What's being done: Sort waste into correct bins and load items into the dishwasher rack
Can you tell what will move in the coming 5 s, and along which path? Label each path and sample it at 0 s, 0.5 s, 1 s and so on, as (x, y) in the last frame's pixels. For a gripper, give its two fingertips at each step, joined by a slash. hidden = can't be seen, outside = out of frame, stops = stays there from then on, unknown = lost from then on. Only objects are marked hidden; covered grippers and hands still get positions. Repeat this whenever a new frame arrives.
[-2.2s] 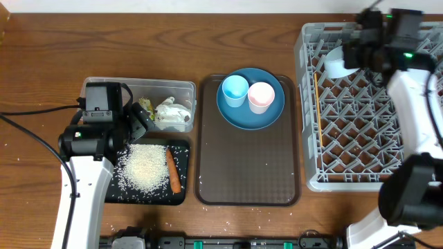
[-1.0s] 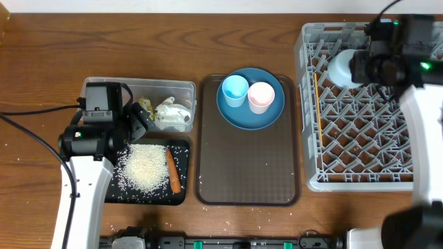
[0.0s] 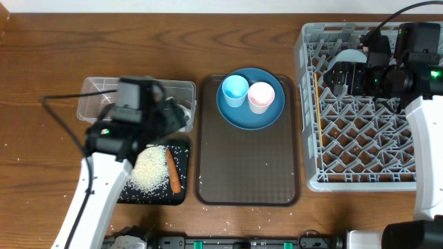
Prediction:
light blue cup: (235, 91) (235, 91) (235, 89) (234, 86) (234, 83) (231, 78) (227, 85) (234, 91) (258, 105) (268, 111) (268, 111)
robot's left gripper: (169, 119)/(188, 111) (208, 85)/(230, 80) (216, 91)/(231, 88) (220, 92)/(226, 91) (223, 89)/(224, 89) (203, 59)/(204, 59) (202, 79)/(203, 80) (216, 92)/(217, 92) (243, 101)/(244, 101) (255, 109)/(255, 109) (255, 109)/(255, 109)
robot's right gripper: (325, 77)/(358, 80) (325, 78)/(358, 80) (325, 78)/(358, 80) (325, 78)/(358, 80) (325, 78)/(358, 80) (325, 78)/(358, 80) (325, 78)/(358, 80) (307, 99)/(331, 101) (287, 132)/(290, 107) (277, 132)/(275, 107) (277, 129)/(275, 110)

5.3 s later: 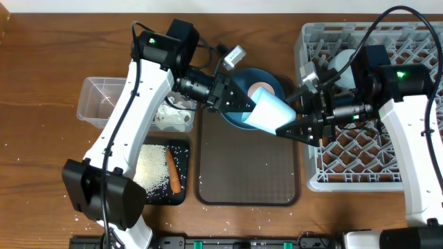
light blue cup: (269, 111) (267, 111) (266, 110) (267, 108) (271, 107) (282, 104) (322, 107) (361, 109) (358, 113) (355, 118) (352, 122)
robot's left gripper: (255, 109)/(255, 109) (254, 111)/(255, 111) (256, 118)/(257, 118) (256, 117)/(257, 117) (248, 121)/(253, 122) (222, 110)/(235, 112) (199, 107)/(227, 111) stops
robot's right gripper: (277, 132)/(275, 110) (277, 128)/(276, 112) (275, 124)/(275, 108) (276, 121)/(276, 105) (282, 114)/(283, 100) (290, 104)/(293, 93) (335, 99)/(353, 102) (358, 106)/(378, 111) (353, 114)/(372, 119) (351, 117)/(370, 121) (345, 116)/(375, 123)

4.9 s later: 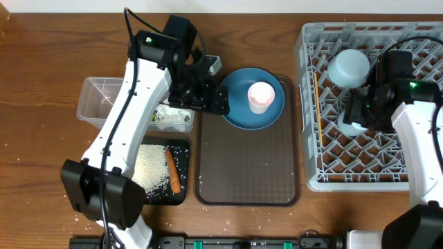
light blue cup: (353, 121) (348, 124) stops
pink cup: (261, 98) (261, 98) (261, 98) (261, 98) (261, 98) (261, 98) (261, 98) (261, 98) (258, 91) (252, 81) (247, 71)
robot's left gripper: (198, 107)/(227, 111) (198, 107)/(227, 111) (198, 107)/(227, 111) (198, 107)/(227, 111) (202, 95)/(231, 100) (224, 81)/(248, 85) (249, 91)/(267, 92) (244, 95)/(259, 94) (245, 97)/(254, 97) (247, 99)/(248, 99) (236, 73)/(237, 73)
robot's right gripper: (347, 116)/(373, 123) (343, 116)/(377, 124) (323, 109)/(355, 120) (299, 106)/(329, 113) stops

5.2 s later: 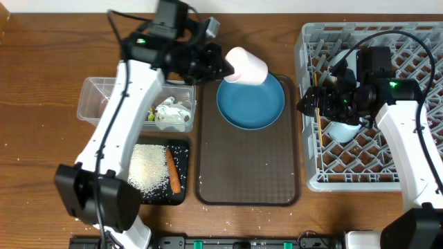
pink cup: (245, 67) (249, 80) (243, 80) (248, 92) (253, 100) (252, 100) (252, 100) (252, 100) (256, 101) (285, 104) (354, 113)
robot's left gripper: (232, 73)/(232, 72) (238, 84)/(238, 84) (230, 84)/(231, 84) (231, 97)/(232, 97) (241, 103)/(241, 103) (240, 103)/(241, 103) (241, 103)/(241, 103) (236, 108)/(240, 106) (226, 107)/(234, 106) (210, 107)/(222, 107) (209, 107)/(221, 107)
robot's right gripper: (298, 106)/(328, 113) (296, 110)/(325, 121) (278, 108)/(294, 117) (272, 112)/(274, 108) (267, 113)/(264, 105) (260, 118)/(258, 110) (257, 117)/(255, 109) (258, 115)/(257, 107) (261, 114)/(262, 107) (286, 115)/(293, 114) (365, 130)/(385, 139)

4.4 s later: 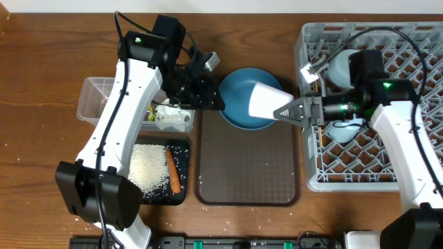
pink cup: (271, 102) (343, 113) (399, 115) (390, 97) (372, 91) (372, 91) (374, 91) (374, 93) (374, 94) stops
robot's right gripper: (277, 114)/(283, 112) (349, 126)/(366, 133) (390, 120)/(411, 131) (382, 103)/(401, 113) (364, 96)/(382, 105) (363, 99)/(381, 107) (364, 99)/(383, 108) (363, 105)/(381, 113) stops

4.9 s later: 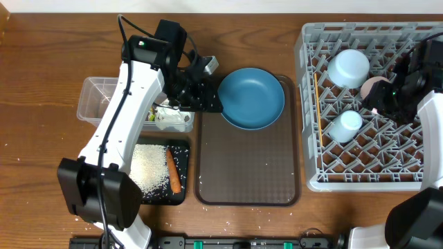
pink cup: (377, 94) (373, 102) (372, 104) (361, 107) stops
robot's left gripper: (210, 109)/(221, 109) (210, 109)/(221, 109) (210, 109)/(221, 109) (210, 109)/(221, 109) (211, 104)/(223, 104) (197, 98)/(209, 98) (162, 92)/(187, 84) stops
robot's right gripper: (365, 103)/(385, 112) (362, 111)/(381, 119) (359, 108)/(385, 120) (355, 104)/(388, 119) (354, 104)/(386, 120) (325, 101)/(349, 120) (248, 99)/(272, 99) (222, 101)/(247, 93) (216, 110)/(238, 103) (224, 119)/(236, 115) (233, 132)/(245, 127)

